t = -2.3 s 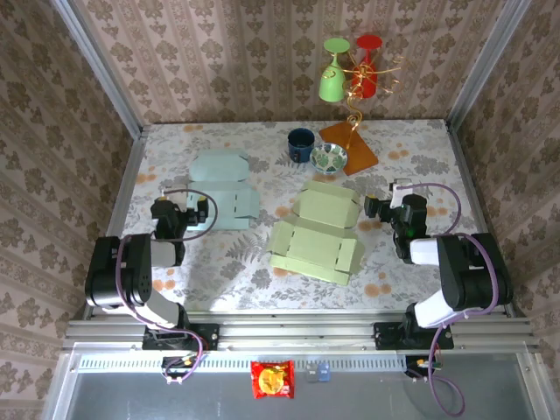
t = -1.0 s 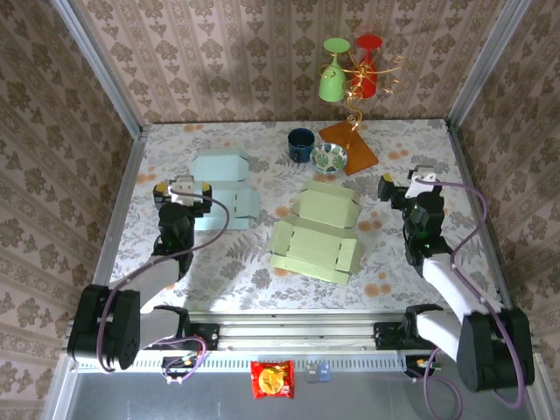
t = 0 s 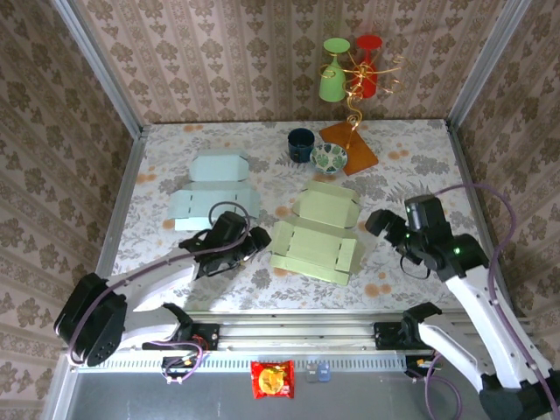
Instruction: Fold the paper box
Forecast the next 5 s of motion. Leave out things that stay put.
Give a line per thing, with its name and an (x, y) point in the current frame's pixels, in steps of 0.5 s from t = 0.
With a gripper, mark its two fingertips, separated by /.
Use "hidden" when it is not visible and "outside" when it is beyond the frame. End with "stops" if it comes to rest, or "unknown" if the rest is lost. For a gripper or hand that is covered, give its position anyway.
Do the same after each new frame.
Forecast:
light green paper box: (317, 233) (317, 233) (317, 229) (318, 221) (318, 214) (321, 214) (323, 213) (324, 213) stops
robot's left gripper: (247, 254)/(266, 240) (273, 254)/(282, 240) (275, 250)/(280, 239) (277, 241)/(277, 241) (284, 224)/(284, 224) (288, 227)/(288, 227) (291, 225)/(291, 225) stops
robot's right gripper: (372, 223)/(400, 242) (356, 241)/(373, 261) (352, 241)/(366, 263) (350, 243)/(360, 266) (333, 246)/(340, 270) (327, 235)/(329, 257) (328, 233)/(329, 249) (327, 231)/(327, 247) (324, 231)/(325, 251) (324, 232)/(325, 251) (331, 232)/(331, 240)

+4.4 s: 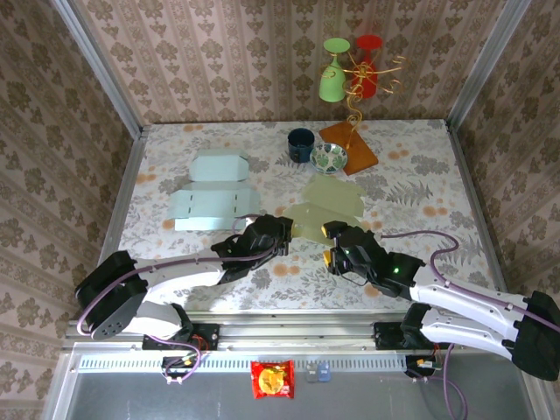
light green paper box: (324, 213) (326, 210) (329, 208) (336, 209) (341, 225) (335, 235) (326, 222) (326, 223) (327, 223) stops
robot's left gripper: (292, 223)/(292, 222) (292, 222)/(292, 222) (293, 223)/(293, 222) (271, 226)/(274, 204) (230, 213)/(239, 196) (238, 215)/(246, 207) (240, 224)/(246, 221) (246, 224)/(253, 222) (259, 216)/(268, 218) (279, 213)/(288, 219) (288, 217)/(294, 222)
robot's right gripper: (324, 230)/(325, 252) (330, 232)/(330, 243) (332, 228)/(332, 229) (345, 202)/(345, 203) (357, 199)/(357, 200) (323, 190)/(324, 190) (315, 192)/(316, 192) stops

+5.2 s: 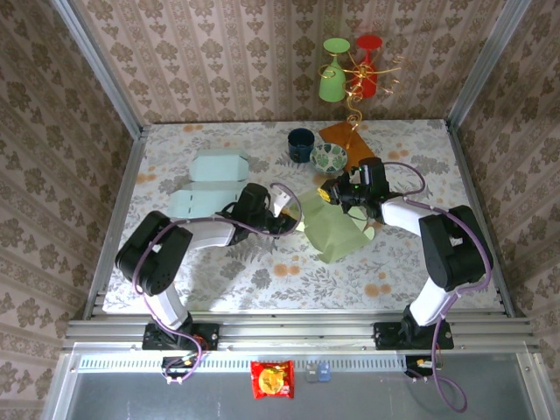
robot's left gripper: (291, 218)/(297, 223) (293, 214)/(300, 219) (291, 211)/(297, 215) (296, 213)/(304, 217) (298, 210)/(305, 214) (299, 207)/(306, 210) (303, 206)/(307, 207) (306, 205)/(308, 205) stops
robot's right gripper: (319, 190)/(319, 191) (320, 190)/(320, 191) (321, 190)/(321, 190) (323, 191)/(323, 192) (323, 192)/(323, 193) (323, 191)/(323, 192) (325, 189)/(325, 190) (327, 189)/(327, 189) (327, 188)/(327, 189) (327, 188)/(327, 189) (328, 186)/(328, 202)

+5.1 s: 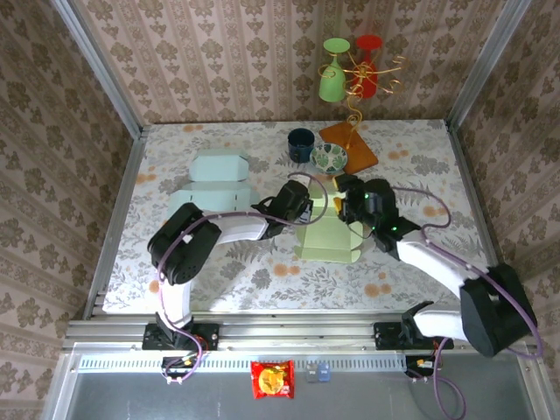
light green paper box: (331, 220) (311, 206) (313, 196) (315, 187) (316, 185) (316, 185) (315, 187) (314, 191) (316, 195) (320, 198) (327, 200)
robot's left gripper: (304, 202)/(305, 202) (282, 191)/(282, 191) (281, 190)/(281, 190) (289, 186)/(289, 186) (294, 184)/(294, 184) (294, 184)/(294, 184) (294, 186)/(295, 186) (294, 188)/(294, 188) (294, 188)/(295, 188) (295, 192)/(296, 192) (297, 194)/(298, 194)
robot's right gripper: (335, 180)/(336, 198) (378, 160)/(386, 177) (356, 174)/(364, 187) (352, 163)/(361, 174) (347, 153)/(356, 160) (339, 155)/(348, 161) (340, 153)/(349, 159) (333, 156)/(342, 161) (331, 167)/(339, 168) (340, 171)/(341, 171) (345, 173)/(349, 172)

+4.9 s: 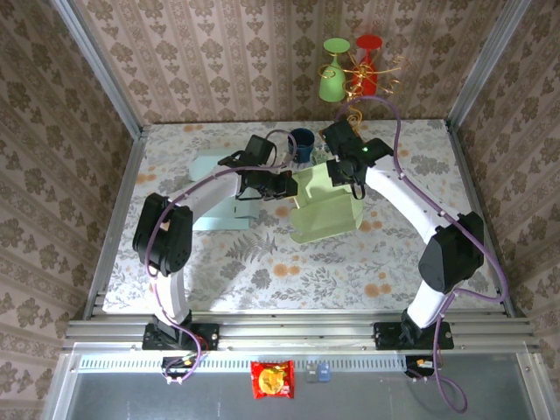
light green paper box: (326, 200) (328, 199) (333, 200) (331, 205) (333, 206) (332, 213) (327, 231) (326, 228) (328, 229) stops
robot's left gripper: (297, 195)/(298, 194) (299, 194)/(299, 194) (301, 195)/(301, 195) (302, 196)/(302, 196) (305, 195)/(306, 194) (305, 201)/(305, 201) (307, 215)/(307, 215) (308, 214)/(310, 213) (311, 215)/(313, 215) stops
robot's right gripper: (345, 173)/(348, 172) (346, 173)/(352, 172) (352, 174)/(353, 174) (351, 176)/(357, 174) (358, 175)/(360, 175) (356, 186)/(358, 186) (355, 204)/(357, 204) (357, 204)/(359, 204) stops

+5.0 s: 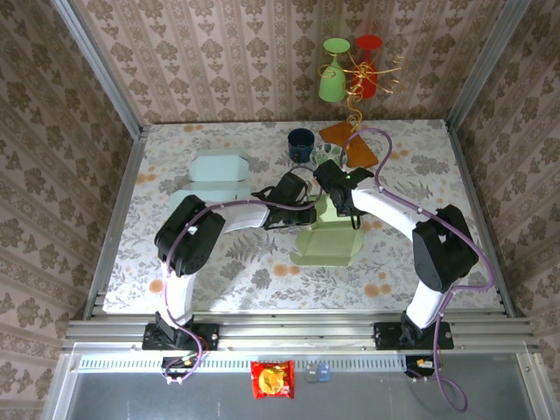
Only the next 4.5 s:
robot's left gripper: (313, 218)/(313, 218) (303, 217)/(310, 217) (299, 213)/(310, 212) (299, 205)/(309, 205) (304, 204)/(306, 204) (302, 205)/(304, 205) (301, 205)/(306, 205) (298, 213)/(309, 214) (305, 222)/(308, 222) (304, 220)/(306, 221)

